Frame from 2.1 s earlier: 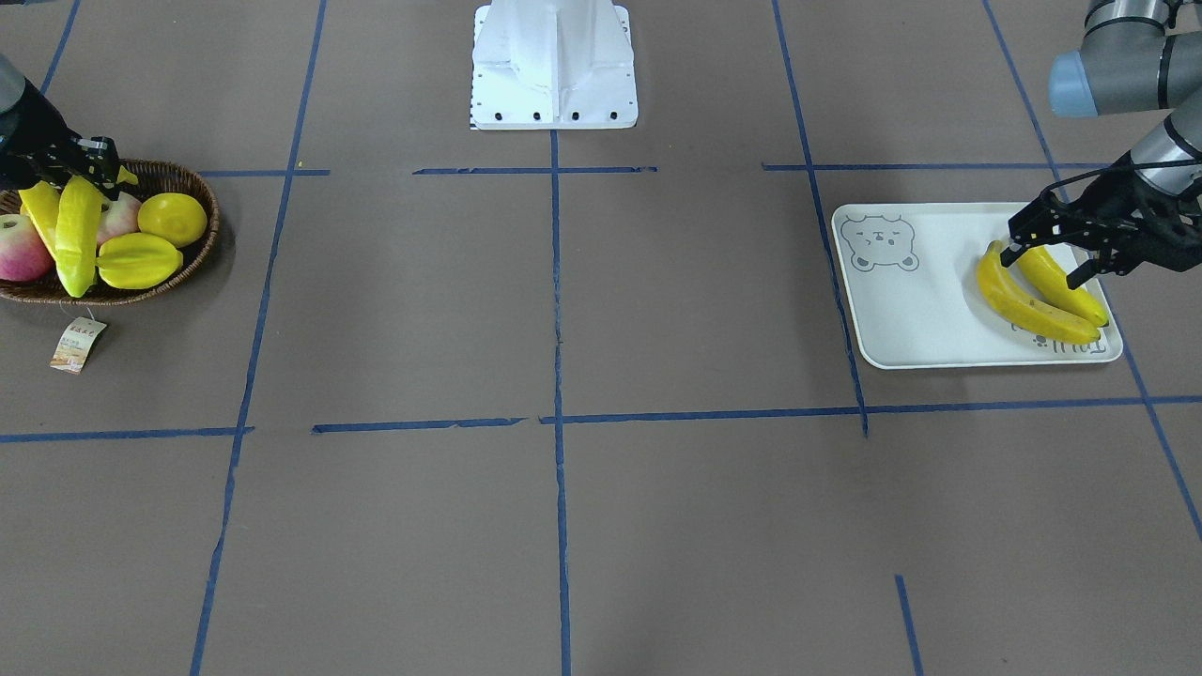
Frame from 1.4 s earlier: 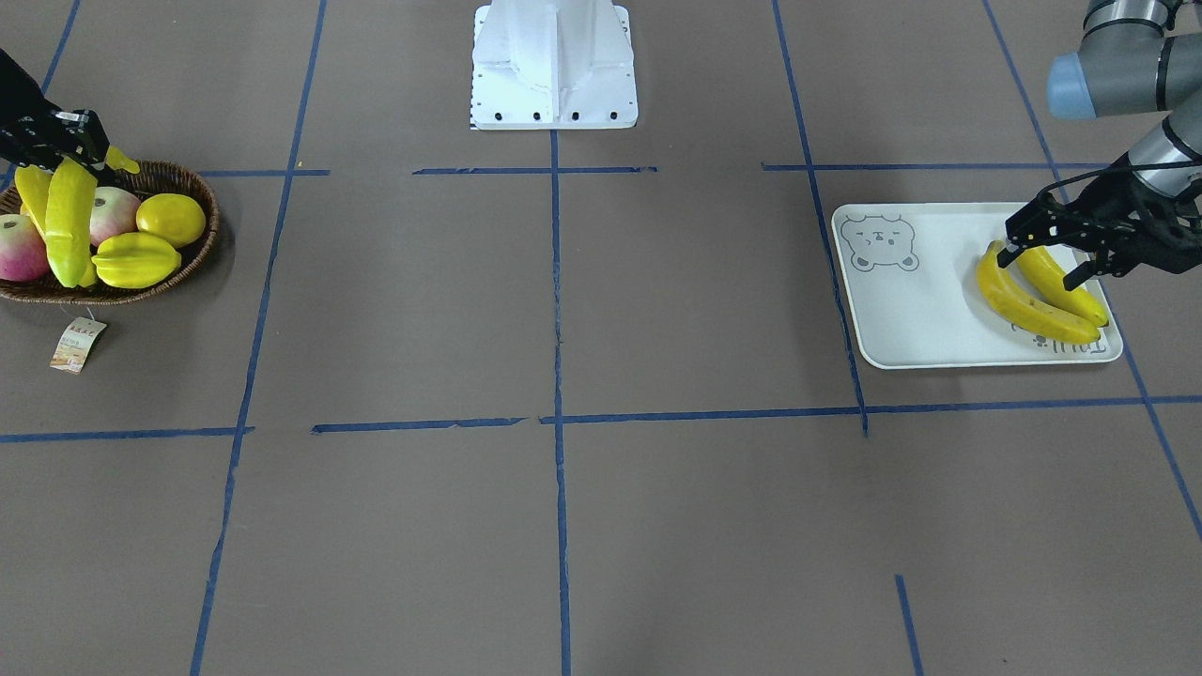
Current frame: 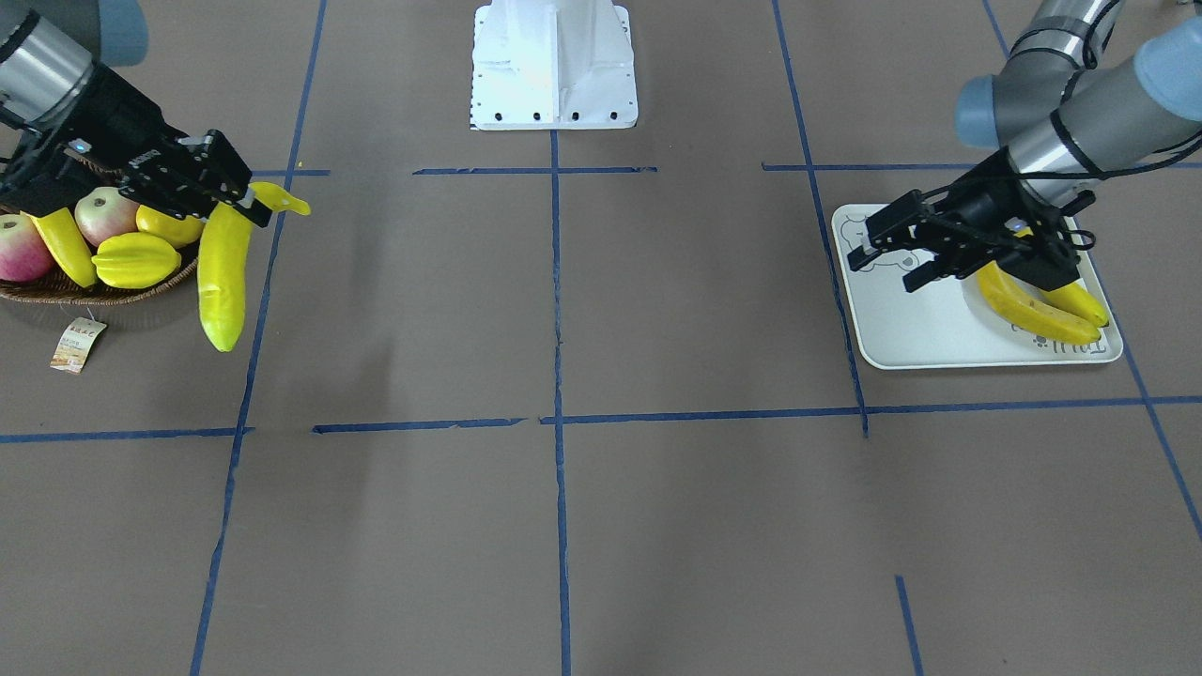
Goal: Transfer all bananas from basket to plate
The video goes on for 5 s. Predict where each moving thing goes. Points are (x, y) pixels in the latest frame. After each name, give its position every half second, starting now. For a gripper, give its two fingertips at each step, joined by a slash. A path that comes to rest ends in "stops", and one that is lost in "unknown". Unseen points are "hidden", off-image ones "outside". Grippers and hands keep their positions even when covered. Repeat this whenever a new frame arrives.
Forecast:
slender yellow banana: (225, 265) (409, 238) (498, 222) (520, 214) (543, 205) (555, 200) (556, 198) (560, 198) (564, 199) (573, 201) (697, 254)
robot's left gripper: (850, 281)/(800, 262) (720, 247)/(667, 232) (647, 228)/(591, 215) (596, 219)/(539, 206) (571, 218)/(520, 206) (561, 217)/(521, 208) (556, 217)/(525, 211) (553, 218)/(531, 213) (562, 222)/(540, 218) (588, 241)/(567, 238) (680, 296)/(660, 300)
robot's right gripper: (317, 221)/(296, 231) (466, 198)/(446, 211) (558, 170)/(539, 184) (577, 160)/(557, 175) (580, 157)/(560, 172) (581, 155)/(561, 170) (583, 153)/(563, 168) (585, 150)/(565, 165) (588, 140)/(543, 174) (576, 145)/(526, 178) (528, 157)/(471, 180)

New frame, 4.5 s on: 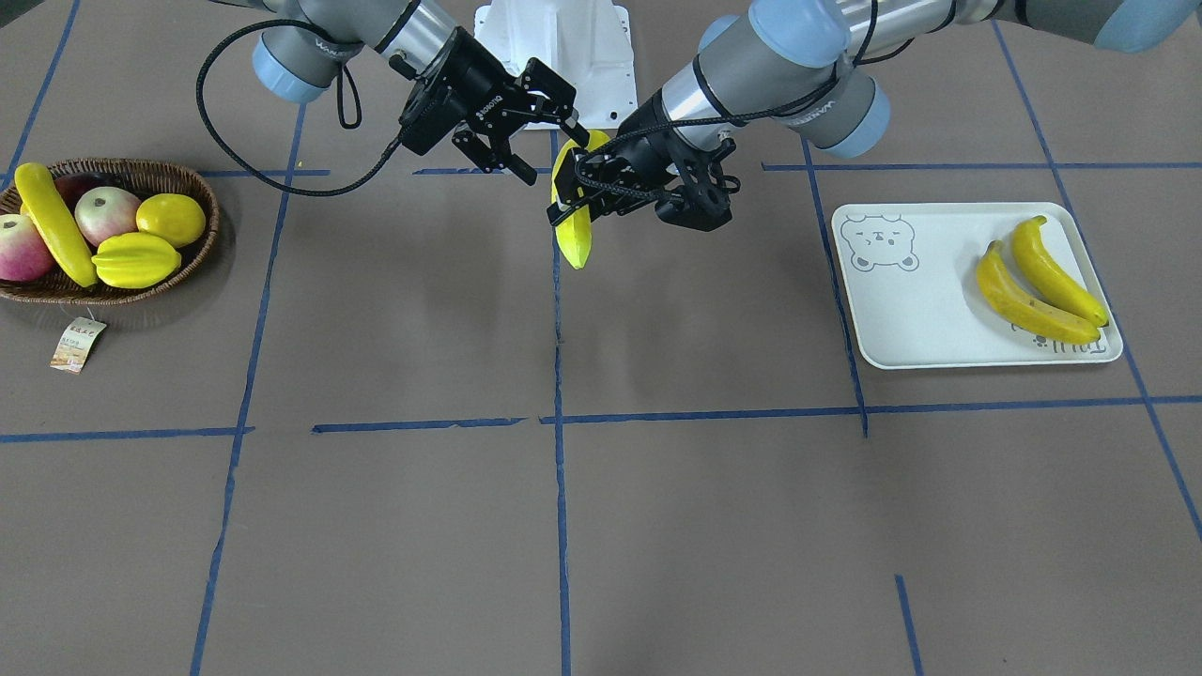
slender yellow banana: (573, 201) (699, 255) (819, 294) (922, 299) (972, 305) (989, 314) (1004, 321) stops
robot's left gripper: (589, 242)/(568, 239) (683, 297)/(663, 301) (827, 330)/(812, 344) (943, 330)/(933, 348) (1014, 319)/(1009, 338) (1027, 335)/(1024, 353) (1029, 337)/(1027, 356) (1036, 321)/(1031, 362) (1013, 301)/(1002, 345) (962, 248)/(924, 271) (847, 202)/(791, 201)
robot's right gripper: (576, 145)/(525, 178) (527, 157)/(469, 181) (422, 215)/(357, 224) (322, 237)/(253, 244) (307, 232)/(238, 240) (307, 226)/(238, 235) (307, 226)/(238, 235) (308, 226)/(239, 235) (279, 230)/(210, 239) (190, 221)/(117, 231) (118, 204)/(41, 217)

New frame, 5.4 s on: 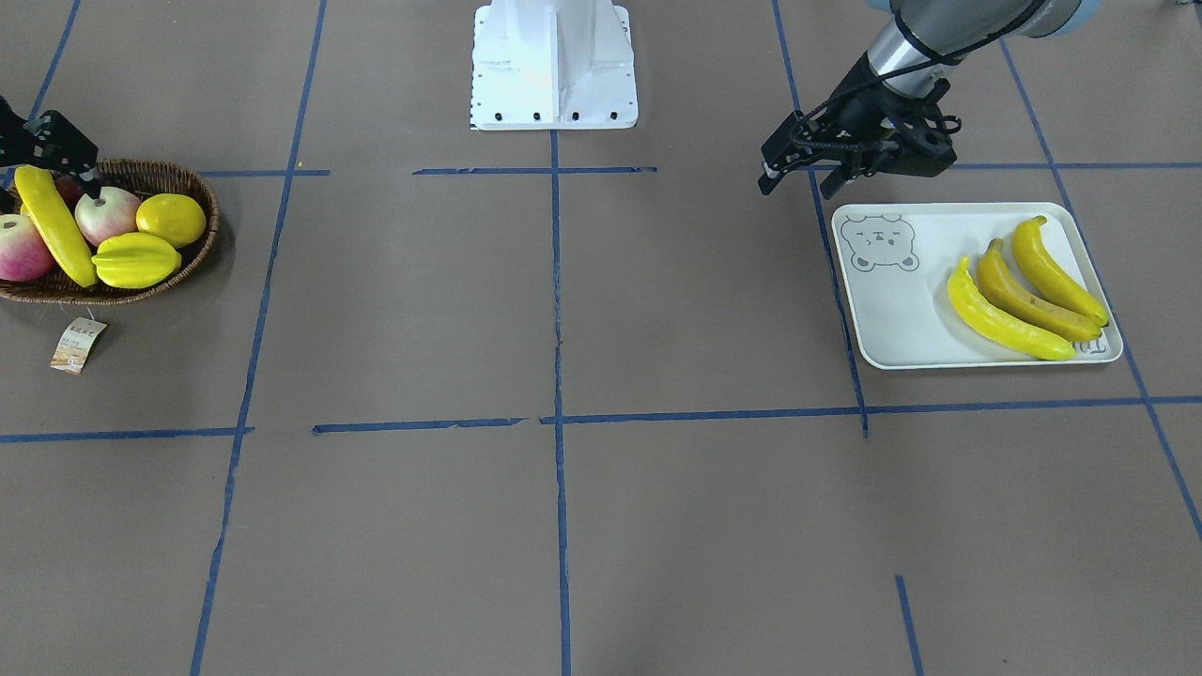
thick yellow banana: (54, 223) (54, 223) (55, 223) (56, 223) (58, 223) (50, 229) (40, 236) (30, 244) (159, 270) (283, 250) (406, 220)
robot's left gripper: (810, 194)/(753, 188) (800, 192)/(743, 185) (799, 192)/(742, 186) (799, 193)/(742, 186) (800, 194)/(743, 187) (799, 193)/(742, 187) (796, 193)/(739, 185) (776, 195)/(717, 183) (734, 203)/(673, 187) (710, 206)/(647, 188) (671, 209)/(608, 191)
robot's right gripper: (64, 186)/outside (61, 188)/outside (86, 180)/(13, 201) (83, 183)/(20, 204) (67, 189)/(29, 203) (55, 197)/(23, 208) (34, 199)/outside (87, 222)/(53, 233) (196, 236)/(165, 246) (356, 218)/(330, 228) (474, 175)/(454, 191)

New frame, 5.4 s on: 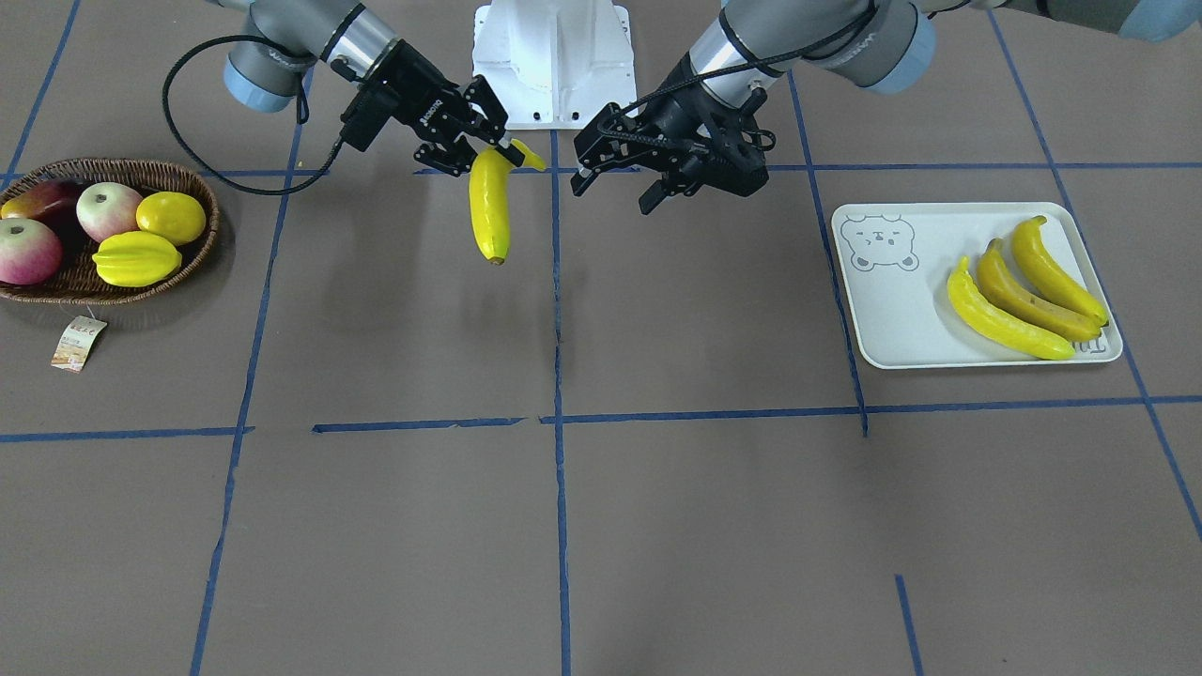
thick yellow banana: (492, 199) (510, 198) (529, 197) (533, 197) (533, 197) (533, 197) (545, 200) (557, 203) (618, 235) (681, 268) (764, 270)
robot's left gripper: (629, 216)/(566, 199) (590, 229)/(528, 213) (568, 233)/(507, 219) (549, 233)/(497, 222) (537, 230)/(499, 223) (531, 229)/(503, 224) (532, 228)/(507, 224) (552, 241)/(527, 238) (588, 268)/(564, 267) (686, 314)/(665, 321) (797, 311)/(780, 328)
robot's right gripper: (537, 162)/(520, 180) (560, 157)/(542, 175) (561, 157)/(543, 175) (561, 156)/(544, 175) (561, 157)/(543, 175) (561, 156)/(543, 175) (574, 141)/(548, 172) (576, 133)/(536, 178) (568, 146)/(527, 188) (542, 159)/(490, 193) (427, 214)/(362, 228)

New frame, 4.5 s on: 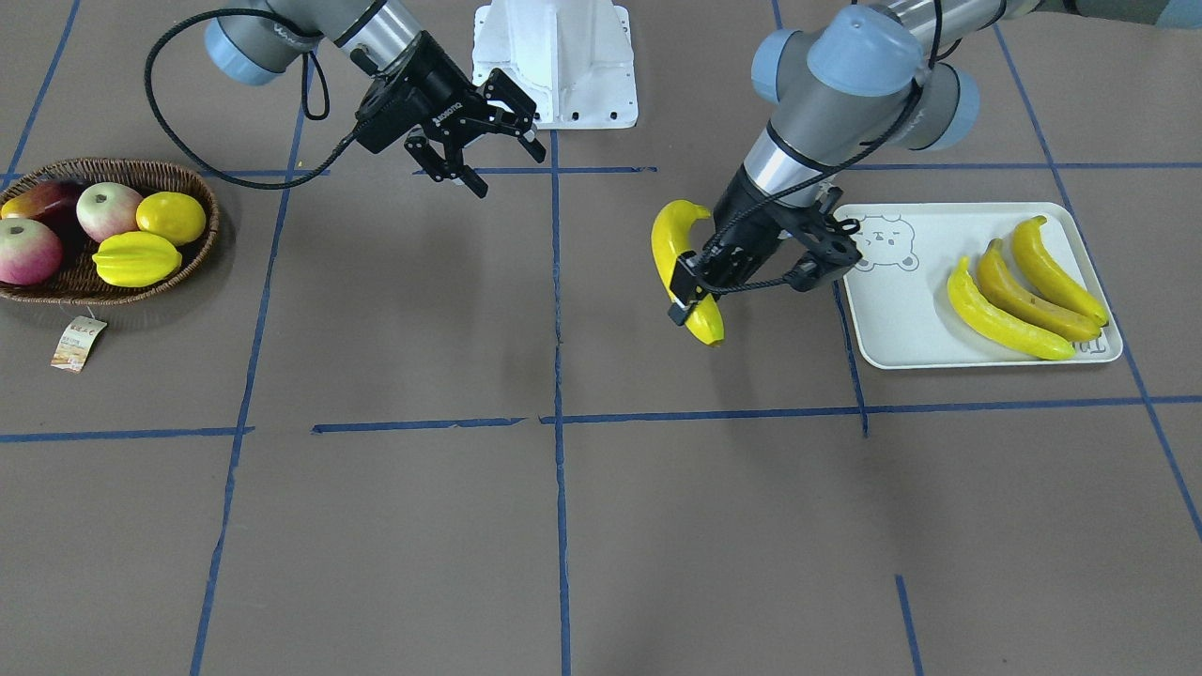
thick yellow banana: (682, 269) (765, 270) (849, 271) (933, 272) (942, 287) (950, 300) (959, 312) (969, 324) stops
robot's left gripper: (688, 314)/(667, 321) (799, 311)/(782, 328) (904, 304)/(891, 324) (968, 298)/(956, 317) (970, 313)/(959, 331) (979, 330)/(969, 348) (1001, 349)/(992, 368) (1018, 339)/(995, 377) (1036, 321)/(1001, 361) (1115, 301)/(1059, 320) outside/(1182, 270)
robot's right gripper: (541, 160)/(488, 193) (425, 215)/(360, 229) (297, 254)/(219, 263) (194, 258)/(111, 272) (185, 258)/(102, 272) (186, 258)/(102, 272) (186, 258)/(103, 273) (187, 256)/(103, 270) (166, 257)/(80, 270) (52, 251)/outside outside

